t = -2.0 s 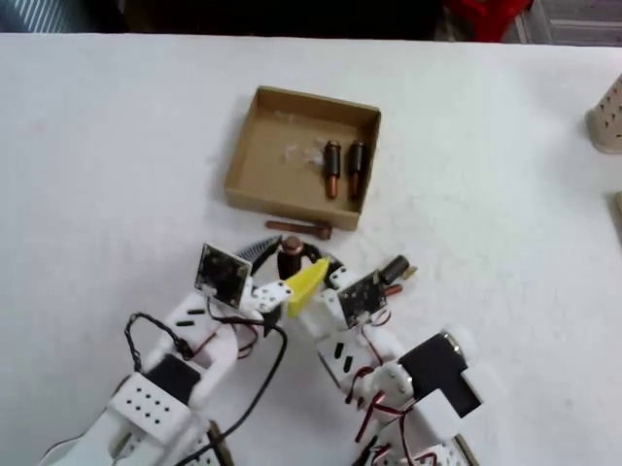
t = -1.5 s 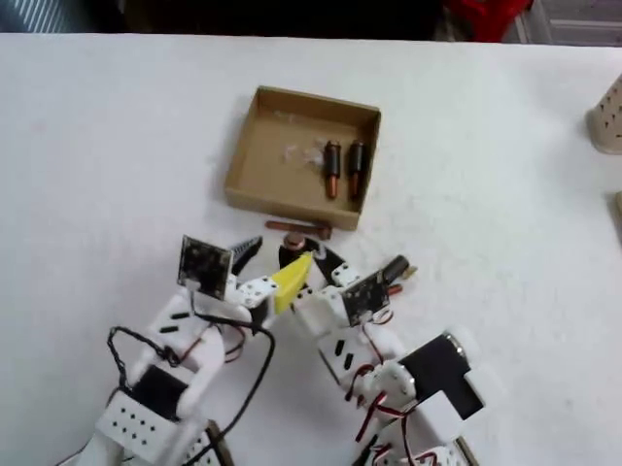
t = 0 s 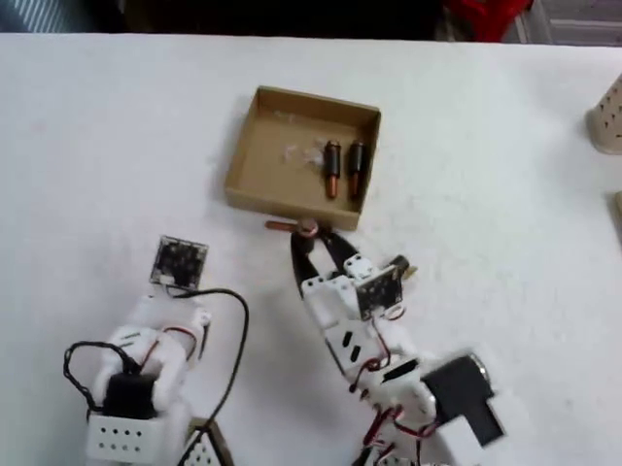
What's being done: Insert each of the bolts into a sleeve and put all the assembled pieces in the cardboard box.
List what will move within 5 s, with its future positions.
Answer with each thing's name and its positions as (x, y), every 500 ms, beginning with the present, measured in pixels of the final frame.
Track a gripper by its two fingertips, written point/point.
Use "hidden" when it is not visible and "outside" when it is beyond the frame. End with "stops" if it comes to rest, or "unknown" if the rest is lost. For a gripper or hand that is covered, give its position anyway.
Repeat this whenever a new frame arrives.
bolt in black sleeve: (306, 238) (323, 221) (336, 200) (337, 163) (344, 163) (344, 170) (338, 167) stops
bolt in black sleeve: (332, 168) (332, 168) (332, 168) hidden (331, 168) (328, 168) (319, 169) stops
right gripper: (294, 236)/(317, 230) (312, 218)/(334, 213) (325, 196)/(347, 192) (326, 161)/(348, 156) (333, 158)/(354, 154) (334, 164)/(355, 160) (325, 160)/(353, 156) (339, 162)/(365, 158) (363, 186)/(389, 183) (348, 235)/(373, 230) (333, 277)/(359, 269)

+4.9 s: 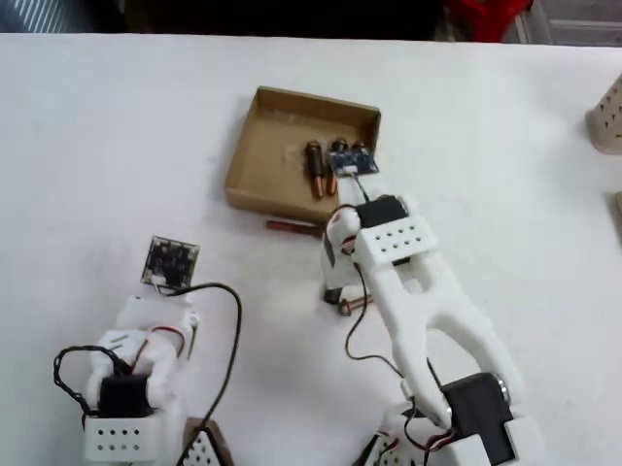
black sleeve: (334, 287) (334, 287) (333, 287) hidden (324, 286) (352, 294) (399, 306) (447, 319) hidden hidden hidden
left gripper: (167, 309)/(187, 313) (167, 309)/(187, 313) (167, 309)/(187, 313) (167, 309)/(187, 313) (167, 309)/(187, 313) (167, 307)/(186, 311) (166, 305)/(185, 309) (166, 302)/(185, 306) (174, 289)/(193, 296) (202, 273)/(220, 281) (244, 258)/(263, 266)
right gripper: (335, 275)/(361, 267) (326, 286)/(351, 277) (319, 292)/(344, 283) (319, 286)/(341, 277) (316, 288)/(336, 280) (342, 297)/(362, 291) (390, 305)/(409, 304) (438, 315)/(458, 319) (468, 328)/(487, 335) (474, 333)/(493, 341) (474, 334)/(492, 342)

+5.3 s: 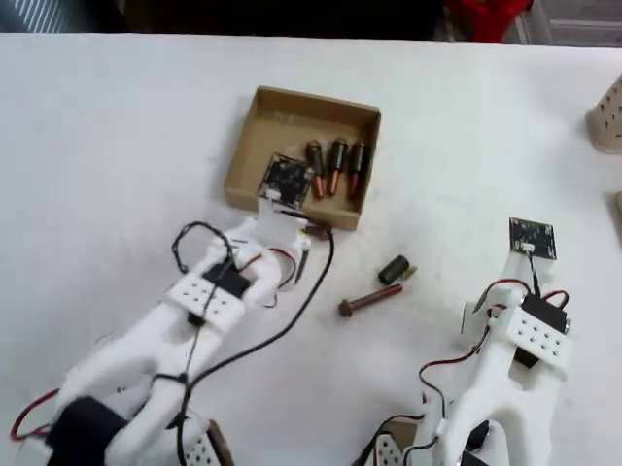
copper bolt: (299, 229) (299, 229) (299, 229) hidden hidden (274, 270) (274, 270) (274, 270) (274, 270) (277, 271) hidden
left gripper: (275, 250)/(294, 258) (294, 234)/(313, 240) (297, 234)/(316, 240) (296, 247)/(315, 255) (296, 242)/(314, 250) (291, 255)/(307, 266) (273, 251)/(285, 267) (265, 264)/(264, 294) (265, 260)/(265, 292) (275, 264)/(273, 293) (282, 268)/(282, 282)

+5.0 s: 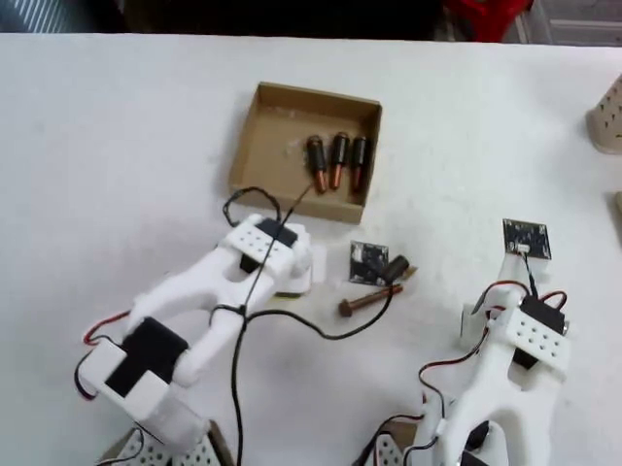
copper bolt: hidden (276, 271) (224, 249) hidden hidden hidden hidden hidden hidden (153, 222) (169, 188)
black sleeve: hidden hidden hidden hidden hidden (302, 224) (284, 228) (276, 235) (277, 236) (264, 252) (264, 252)
left gripper: (282, 268)/(282, 282) (274, 263)/(283, 273) (219, 238)/(231, 240) (194, 226)/(209, 226) (154, 226)/(168, 223) (154, 228)/(168, 225) (154, 228)/(168, 225) (154, 228)/(168, 225) (154, 228)/(168, 225) (149, 213)/(162, 210) (163, 185)/(178, 182)
right gripper: (471, 337)/(491, 343) (471, 337)/(491, 343) (466, 337)/(486, 342) (422, 313)/(442, 312) (342, 281)/(363, 275) (305, 242)/(327, 233) (273, 229)/(295, 219) (265, 234)/(286, 224) (267, 235)/(288, 225) (255, 252)/(273, 242) (255, 252)/(273, 242)

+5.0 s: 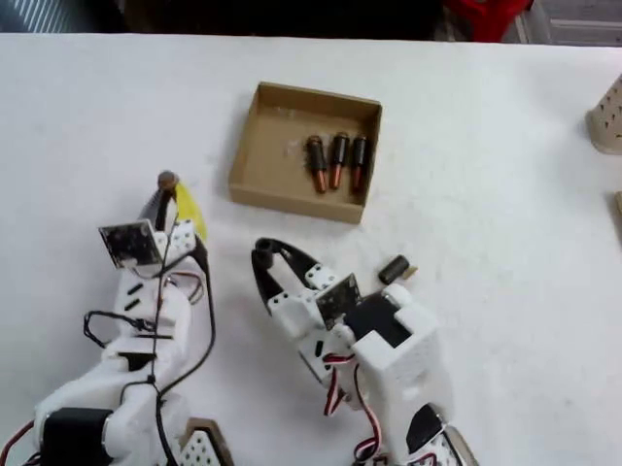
copper bolt: (169, 188) (192, 176) (220, 178) (233, 185) (246, 198) (252, 208) (253, 216) (256, 234) (263, 237) (270, 240) (271, 241)
left gripper: (163, 185)/(178, 182) (186, 178)/(201, 176) (214, 179)/(230, 178) (228, 185)/(244, 185) (240, 197)/(256, 198) (246, 207)/(262, 207) (248, 217)/(264, 217) (249, 232)/(266, 234) (245, 234)/(275, 238) (241, 236)/(283, 241) (242, 239)/(282, 243)

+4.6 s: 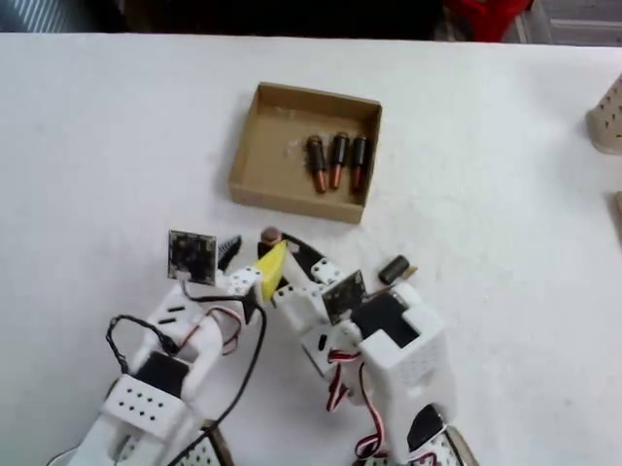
copper bolt: (271, 241) (271, 241) (272, 241) (273, 241) (275, 242) (279, 244) (295, 238) (323, 229) (342, 219) (335, 182) (327, 175)
black sleeve: (270, 249) (270, 249) (271, 249) (272, 249) (275, 250) (279, 252) (295, 244) (313, 234) hidden (334, 175) (325, 167)
left gripper: (240, 236)/(285, 242) (243, 240)/(282, 243) (239, 217)/(262, 221) (209, 230)/(224, 232) (162, 256)/(177, 254) (141, 281)/(157, 279) (154, 305)/(171, 307) stops
right gripper: (260, 245)/(281, 234) (260, 245)/(281, 234) (261, 244)/(281, 233) (262, 244)/(283, 234) (264, 246)/(285, 236) (268, 248)/(290, 239) (284, 239)/(307, 231) (312, 227)/(334, 220) (331, 214)/(352, 209) (324, 177)/(344, 172) (316, 169)/(336, 164)

